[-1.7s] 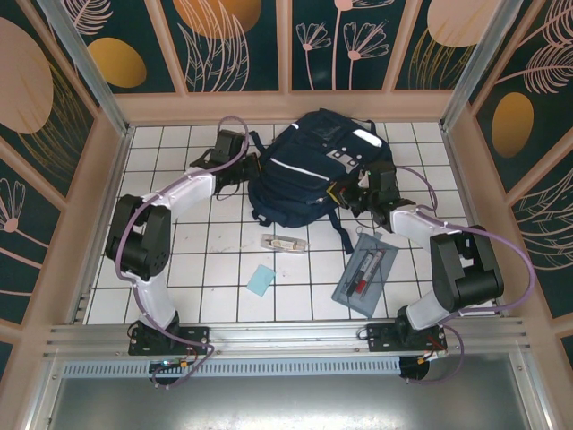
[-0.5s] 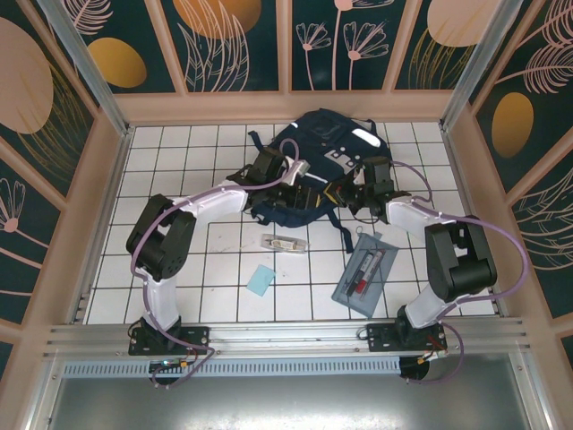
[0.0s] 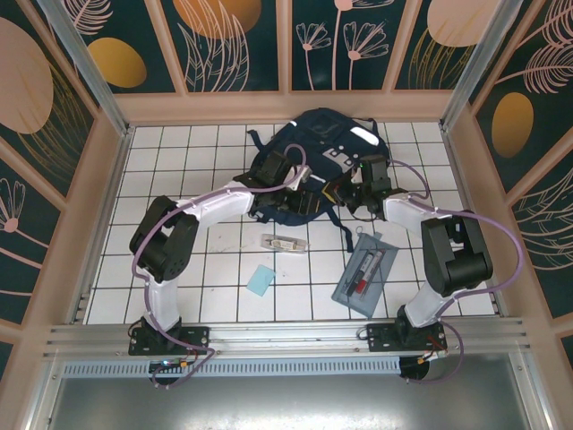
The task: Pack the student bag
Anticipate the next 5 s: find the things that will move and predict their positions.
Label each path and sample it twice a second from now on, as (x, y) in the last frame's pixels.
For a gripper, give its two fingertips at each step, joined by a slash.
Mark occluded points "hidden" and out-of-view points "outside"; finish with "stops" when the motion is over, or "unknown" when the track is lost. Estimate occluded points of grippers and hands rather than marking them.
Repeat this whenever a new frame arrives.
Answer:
robot's left gripper: (302, 207)/(313, 209) (304, 206)/(308, 206) (304, 203)/(305, 203) (291, 196)/(305, 201) (296, 198)/(311, 205) (300, 200)/(317, 207) (311, 202)/(317, 204) (313, 200)/(313, 200) (309, 191)/(316, 194) (298, 207)/(311, 212) (293, 204)/(307, 205)
robot's right gripper: (338, 192)/(338, 192) (338, 189)/(339, 189) (338, 188)/(338, 188) (339, 187)/(339, 187) (339, 187)/(339, 187) (340, 187)/(340, 188) (342, 186)/(342, 186) (344, 186)/(345, 186) (345, 190)/(345, 190) (344, 193)/(351, 202) (331, 195)/(339, 204)

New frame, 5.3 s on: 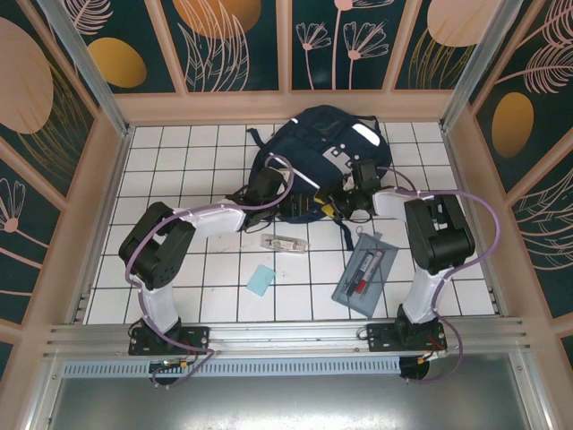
robot's left gripper: (288, 205)/(302, 206) (280, 206)/(295, 207) (272, 205)/(286, 206) (266, 203)/(288, 204) (245, 206)/(258, 203) (244, 215)/(254, 212) (244, 214)/(256, 211) (241, 211)/(260, 206) (244, 199)/(264, 193) (239, 197)/(259, 193) (260, 180)/(279, 183)
robot's right gripper: (328, 200)/(335, 209) (329, 202)/(329, 202) (337, 174)/(337, 174) (320, 159)/(328, 163) (298, 175)/(313, 174) (298, 183)/(313, 177) (299, 186)/(308, 181) (307, 177)/(307, 177) (312, 159)/(313, 159) (315, 157)/(315, 157) (313, 154)/(313, 154)

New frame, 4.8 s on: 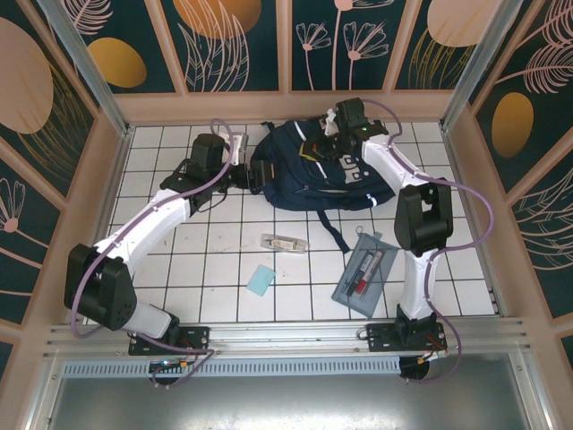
navy blue backpack: (322, 167) (321, 165) (321, 165) (320, 165) (320, 165) (326, 167) (334, 170) (340, 168) (341, 166) stops
robot's left gripper: (247, 173)/(269, 173) (282, 186)/(299, 191) (282, 186)/(300, 192) (284, 187)/(302, 195) (294, 191)/(294, 191) (297, 192)/(298, 192) (322, 202)/(322, 202) (332, 199)/(332, 199) (334, 196)/(334, 196) (328, 195)/(331, 195) (327, 192)/(327, 192)
robot's right gripper: (313, 154)/(313, 154) (312, 152)/(312, 152) (310, 151)/(311, 151) (310, 150)/(310, 151) (310, 150)/(310, 150) (310, 152)/(310, 152) (317, 144)/(330, 152) (350, 180)/(364, 194) (357, 191)/(364, 202) (360, 195)/(361, 195) (362, 194)/(362, 194)

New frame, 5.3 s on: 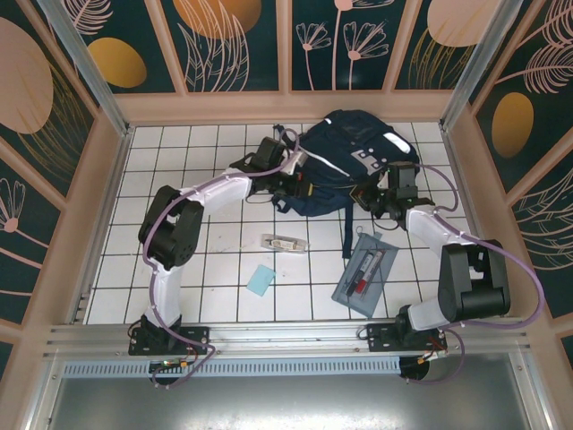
navy blue backpack: (344, 163) (327, 162) (314, 163) (310, 163) (310, 163) (308, 161) (305, 159) (306, 160) (306, 162) (305, 164) (303, 166)
robot's left gripper: (308, 193)/(309, 193) (293, 184)/(293, 184) (313, 186)/(313, 186) (328, 180)/(328, 180) (310, 190)/(310, 190) (272, 183)/(272, 183) (283, 182)/(283, 182) (312, 174)/(312, 174) (304, 184)/(305, 184) (276, 182)/(277, 182) (253, 177)/(260, 175)
robot's right gripper: (366, 196)/(366, 196) (366, 185)/(366, 185) (367, 153)/(378, 164) (349, 162)/(361, 180) (339, 172)/(340, 173) (350, 166)/(351, 167) (344, 149)/(356, 162) (324, 150)/(342, 169) (328, 163)/(329, 164) (330, 164)/(331, 165) (321, 158)/(328, 164)

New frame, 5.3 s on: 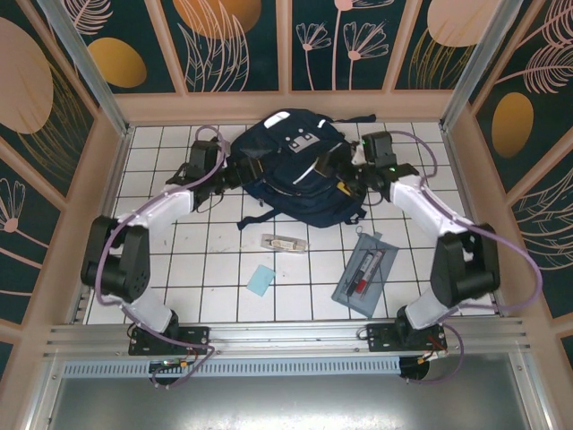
grey mesh pencil pouch: (365, 274) (365, 274) (364, 271) (358, 249) (343, 189) (333, 169) (328, 156) (321, 147) (317, 152) (317, 151) (306, 124)
robot's left gripper: (233, 181)/(257, 171) (266, 193)/(287, 185) (281, 197)/(302, 189) (291, 191)/(310, 184) (305, 182)/(319, 178) (313, 167)/(324, 168) (303, 145)/(313, 150) (309, 148)/(314, 153) (310, 147)/(309, 149) (310, 148)/(310, 148) (302, 124)/(302, 124)
robot's right gripper: (329, 168)/(352, 185) (382, 244)/(405, 262) (396, 260)/(408, 271) (395, 235)/(395, 235) (373, 172)/(373, 172) (351, 141)/(351, 141) (342, 134)/(342, 134) (337, 121)/(337, 121) (332, 123)/(332, 123) (333, 119)/(340, 127) (345, 138)/(360, 156)

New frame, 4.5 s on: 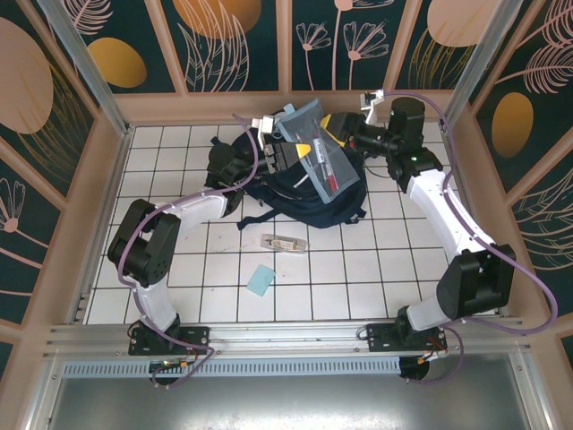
grey mesh pencil pouch: (317, 151) (306, 124) (312, 125) (318, 130) (369, 142) (392, 159) (394, 163) (393, 164) (393, 163) (394, 164) (358, 173)
robot's left gripper: (310, 148)/(310, 148) (302, 124)/(302, 124) (301, 123)/(301, 123) (308, 133)/(306, 130) (299, 150)/(314, 146) (302, 170)/(322, 176) (306, 176)/(325, 183) (308, 177)/(326, 184) (309, 184)/(323, 190) (316, 174)/(316, 174) (310, 151)/(310, 151)
robot's right gripper: (333, 119)/(339, 126) (345, 138)/(361, 155) (336, 139)/(343, 155) (336, 141)/(337, 143) (386, 155)/(388, 159) (409, 178)/(412, 182) (408, 182)/(410, 185) (407, 182)/(409, 185) (407, 181)/(409, 184) (406, 182)/(409, 185) (385, 188)/(387, 191)

